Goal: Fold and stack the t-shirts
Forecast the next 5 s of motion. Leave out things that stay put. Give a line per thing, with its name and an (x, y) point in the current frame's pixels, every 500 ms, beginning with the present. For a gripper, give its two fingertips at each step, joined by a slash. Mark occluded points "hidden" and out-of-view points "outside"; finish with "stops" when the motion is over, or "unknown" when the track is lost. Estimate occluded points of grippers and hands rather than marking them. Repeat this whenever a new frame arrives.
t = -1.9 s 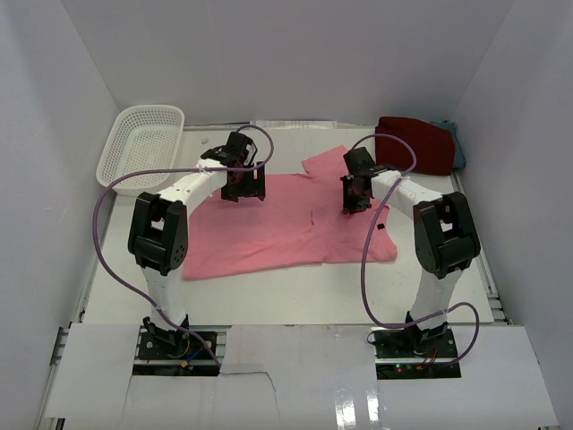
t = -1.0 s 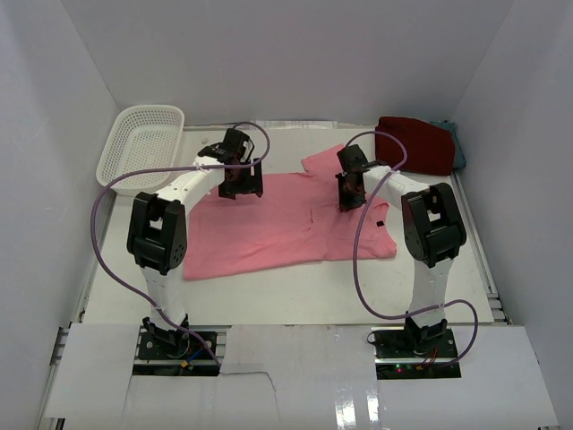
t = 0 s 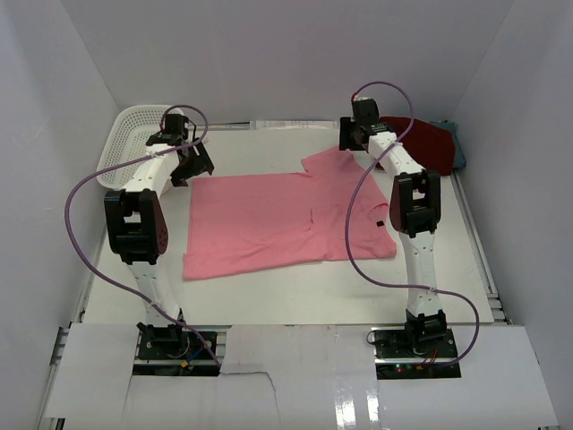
robot's left gripper: (187, 184)/(209, 173) (185, 180)/(207, 169) (183, 182)/(205, 170) (179, 182)/(201, 170) (179, 186)/(199, 174) (185, 182)/(201, 173) (190, 182)/(201, 175) (192, 183)/(200, 178) (189, 181)/(195, 178) (194, 179)/(194, 179) (211, 180)/(211, 180)
robot's right gripper: (343, 146)/(359, 146) (336, 141)/(351, 141) (335, 146)/(346, 146) (338, 146)/(343, 146) (341, 146)/(341, 146) (340, 145)/(340, 145) (340, 145)/(340, 145) (340, 146)/(340, 146) (340, 146)/(340, 146) (341, 146)/(341, 146) (345, 127)/(345, 127)

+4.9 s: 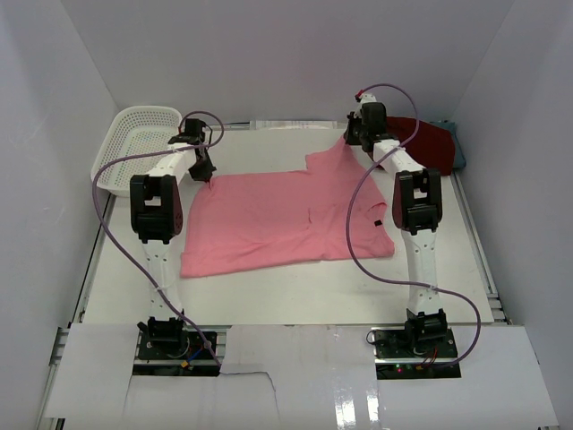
robot's left gripper: (207, 180)/(207, 180) (207, 182)/(207, 182) (196, 178)/(196, 178) (193, 183)/(193, 183) (189, 186)/(189, 186) (188, 190)/(188, 190) (188, 194)/(188, 194) (187, 194)/(187, 194) (185, 194)/(185, 194) (184, 194)/(184, 194) (183, 199)/(183, 199)
robot's right gripper: (345, 135)/(345, 135) (345, 126)/(345, 126) (345, 133)/(345, 133) (348, 131)/(348, 131) (354, 131)/(354, 131) (358, 140)/(358, 140) (362, 147)/(362, 147) (363, 156)/(363, 156) (367, 154)/(367, 154) (369, 157)/(369, 157) (375, 165)/(375, 165)

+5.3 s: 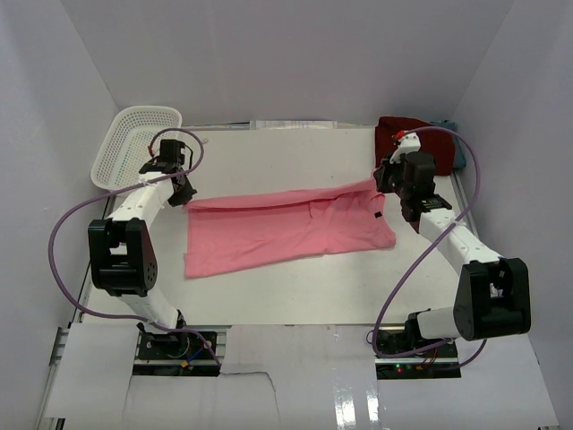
robot's left gripper: (183, 202)/(183, 202) (185, 215)/(185, 215) (187, 226)/(187, 226) (178, 240)/(201, 232) (172, 217)/(198, 206) (187, 211)/(212, 201) stops
robot's right gripper: (376, 173)/(376, 173) (378, 188)/(378, 188) (377, 216)/(377, 216) (374, 228)/(386, 227) (351, 199)/(362, 198) (329, 199)/(339, 197) (329, 199)/(330, 199) (326, 200)/(335, 199) (329, 202)/(335, 201) (332, 205)/(332, 205) (330, 210)/(330, 210)

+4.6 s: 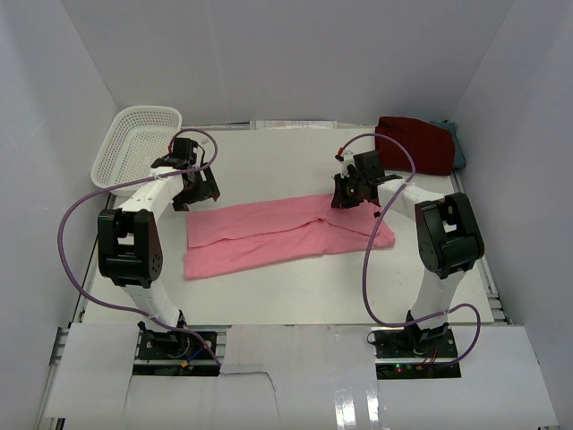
pink t-shirt: (288, 232) (288, 232) (288, 232) (288, 233) (288, 234) (288, 234) (285, 226) (279, 216) (280, 213) stops
robot's left gripper: (189, 209)/(214, 199) (189, 211)/(214, 201) (190, 210)/(215, 201) (190, 210)/(215, 201) (192, 208)/(217, 200) (195, 222)/(220, 216) (194, 226)/(219, 220) (193, 241)/(218, 233) (202, 252)/(226, 238) (206, 259)/(228, 243) (215, 228)/(215, 228)
robot's right gripper: (332, 205)/(332, 205) (330, 211)/(330, 211) (330, 232)/(330, 232) (322, 242)/(324, 242) (328, 231)/(334, 231) (346, 237)/(346, 237) (348, 230)/(348, 230) (341, 197)/(341, 197) (336, 181)/(336, 181) (336, 176)/(336, 176) (336, 176)/(336, 176)

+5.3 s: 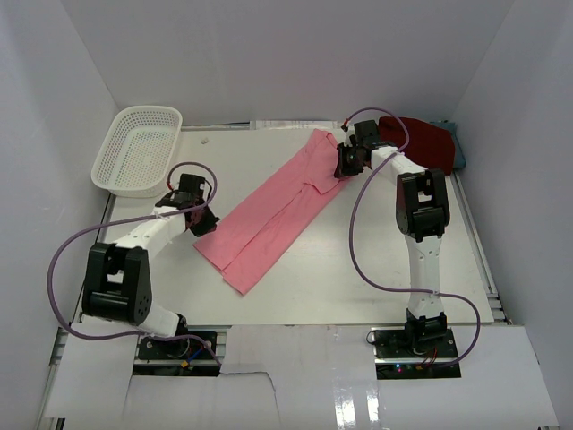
pink t-shirt: (280, 210) (279, 207) (297, 212) (321, 220) (315, 224) (305, 223) stops
robot's left gripper: (213, 228)/(213, 228) (218, 236)/(218, 236) (261, 260)/(261, 260) (305, 287)/(305, 287) (293, 300)/(293, 300) (258, 273)/(258, 273) (257, 226)/(261, 224) (251, 238)/(263, 234) (248, 227)/(261, 223) stops
robot's right gripper: (336, 176)/(336, 176) (334, 170)/(334, 170) (329, 161)/(329, 161) (326, 160)/(326, 160) (321, 161)/(321, 161) (313, 155)/(316, 156) (323, 176)/(329, 176) (318, 273)/(326, 270) (316, 303)/(324, 299) (318, 305)/(325, 302) (316, 305)/(320, 303)

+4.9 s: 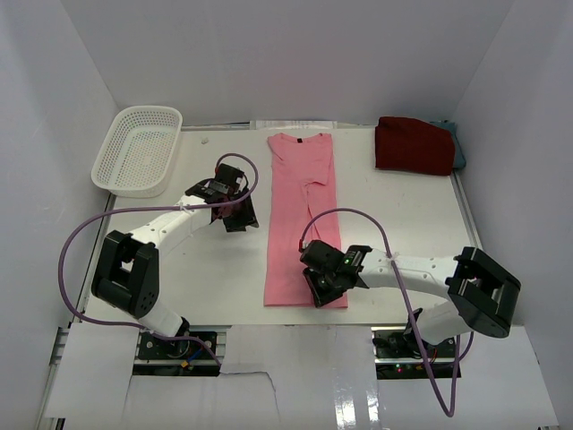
robot's left gripper: (245, 229)/(258, 225) (244, 230)/(256, 226) (243, 231)/(256, 227) (244, 233)/(256, 229) (238, 243)/(260, 235) (240, 284)/(263, 276) (258, 283)/(279, 275) (257, 295)/(275, 287) (262, 301)/(270, 297) (267, 302)/(267, 302) (263, 305)/(263, 305)
robot's right gripper: (316, 305)/(320, 302) (316, 303)/(316, 303) (306, 298)/(306, 298) (298, 311)/(305, 307) (298, 296)/(317, 289) (324, 300)/(338, 300) (324, 303)/(333, 305) (325, 304)/(332, 306) (330, 306)/(330, 306) (330, 306)/(330, 306) (330, 311)/(330, 311)

